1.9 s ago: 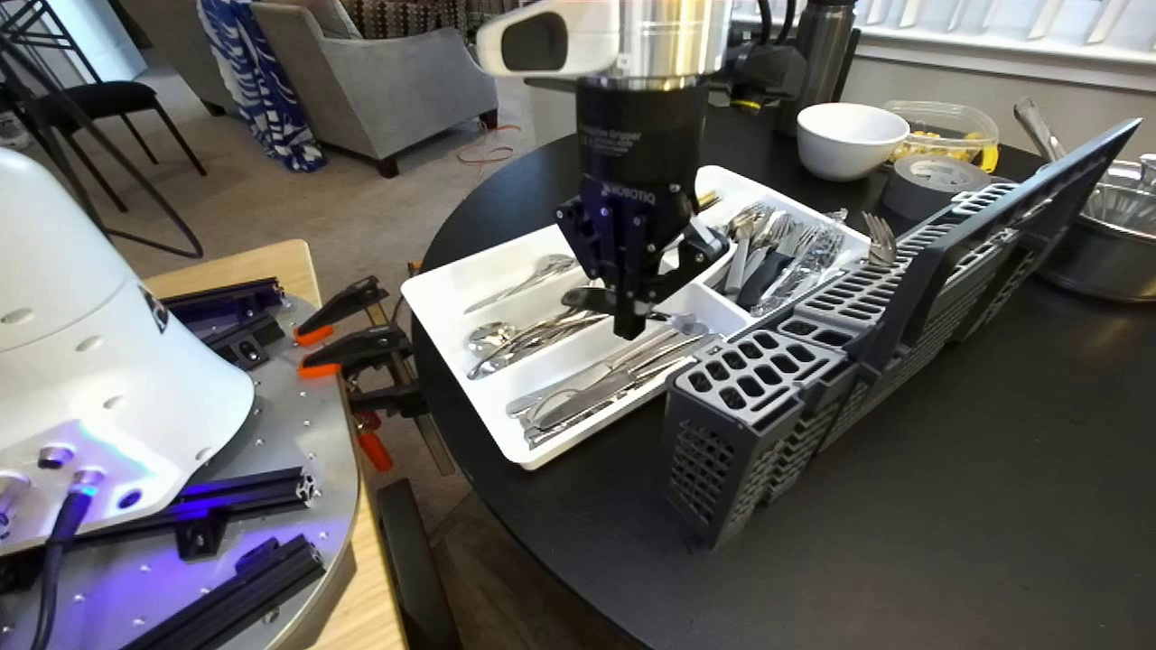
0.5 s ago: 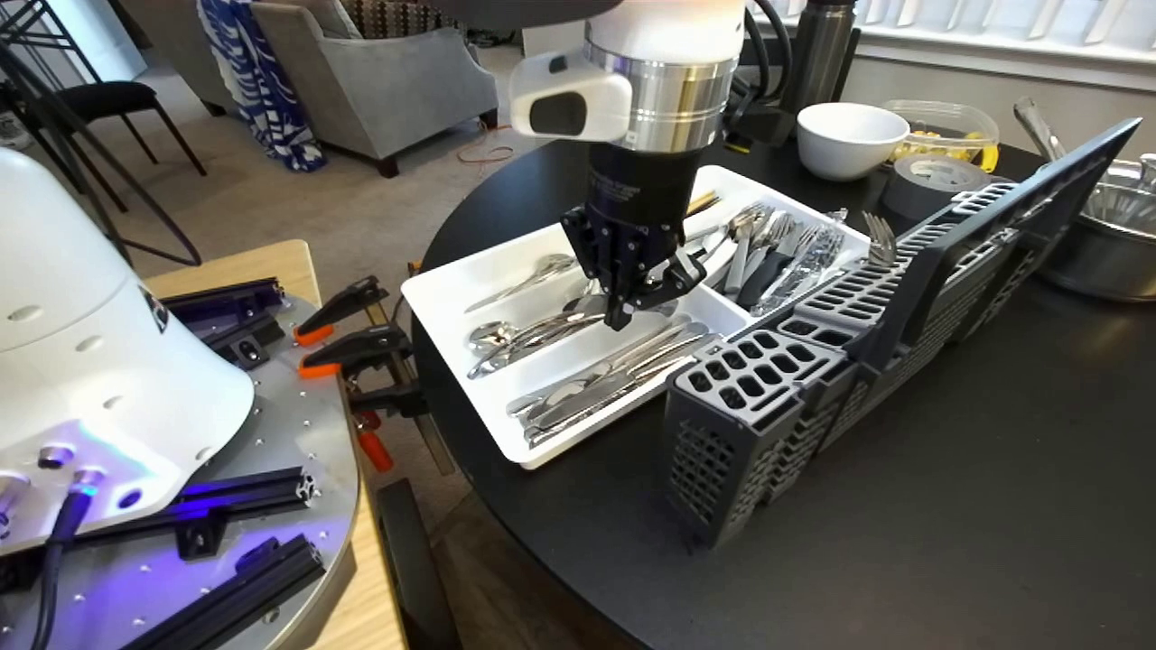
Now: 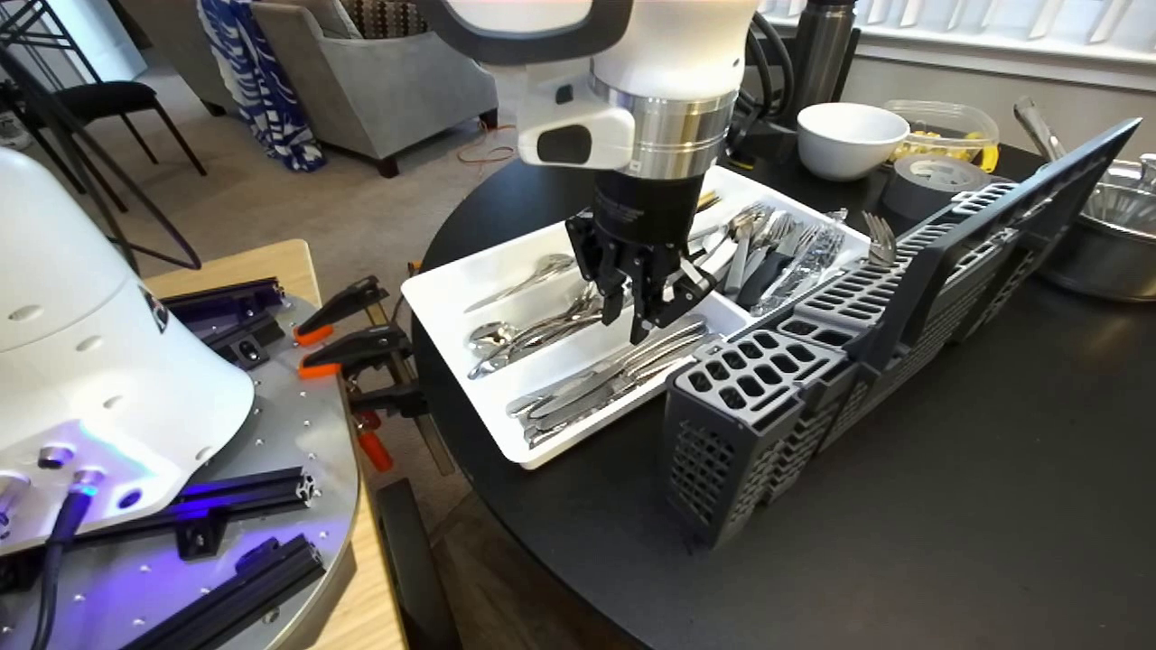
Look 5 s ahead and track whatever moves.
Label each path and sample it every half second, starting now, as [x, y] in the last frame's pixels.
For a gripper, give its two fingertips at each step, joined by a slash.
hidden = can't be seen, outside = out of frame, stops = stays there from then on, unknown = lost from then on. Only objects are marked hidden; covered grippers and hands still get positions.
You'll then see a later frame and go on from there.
gripper: [611, 322]/[635, 339] [605, 291]/[668, 325] [615, 221]/[709, 234] [656, 195]/[757, 170] [664, 182]/[764, 152] [807, 134]/[937, 64] [789, 204]/[896, 146] [842, 218]/[949, 144] [830, 245]/[928, 178] [841, 240]/[902, 198] [897, 226]/[913, 215]

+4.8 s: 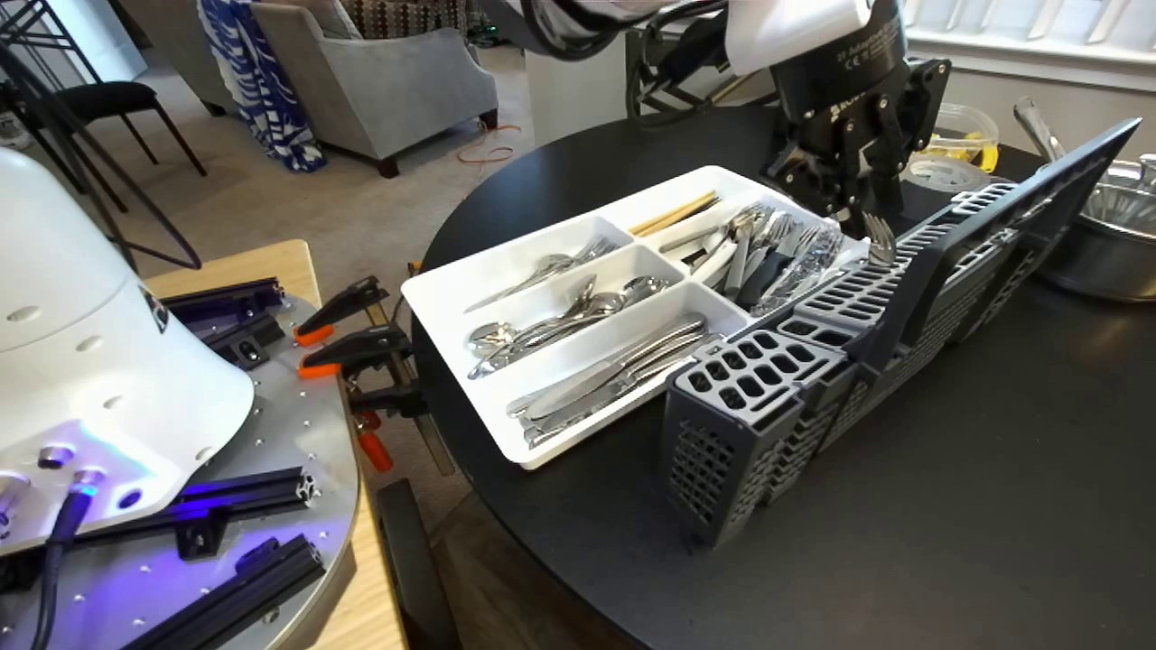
silver fork: [869, 282] [906, 255] [943, 227] [868, 191] [793, 154] [717, 122] [632, 158] [553, 193] [500, 222] [476, 233] [479, 228]
grey dishwasher cutlery basket: [880, 338] [897, 333] [914, 329] stops
gripper: [856, 234]/[889, 212] [952, 208]/[955, 206] [985, 148]/[987, 146] outside [893, 33]/[896, 29] [749, 17]/[752, 14] [646, 63]/[648, 62] [600, 124]/[603, 124] [550, 168]/[553, 169] [519, 188]/[521, 188] [518, 178]/[520, 178]

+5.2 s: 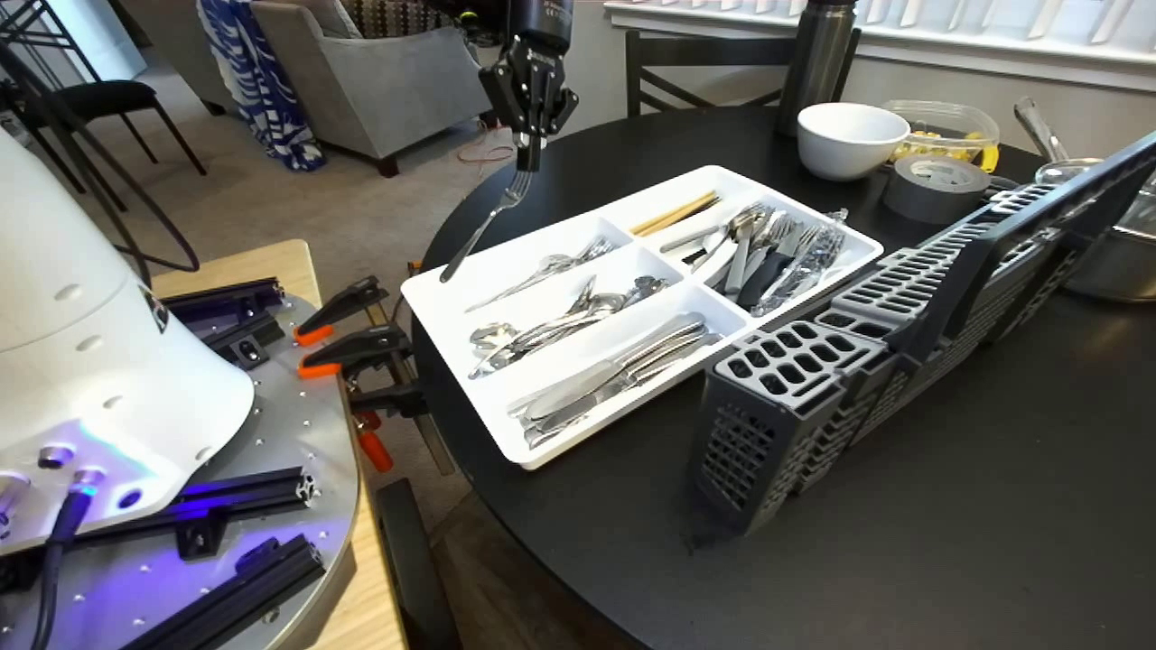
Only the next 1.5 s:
silver fork: [488, 222] [522, 227] [527, 282] [527, 282]
gripper: [529, 172]/[530, 172] [558, 178]/[560, 178] [562, 186]/[580, 187] [559, 173]/[600, 172]

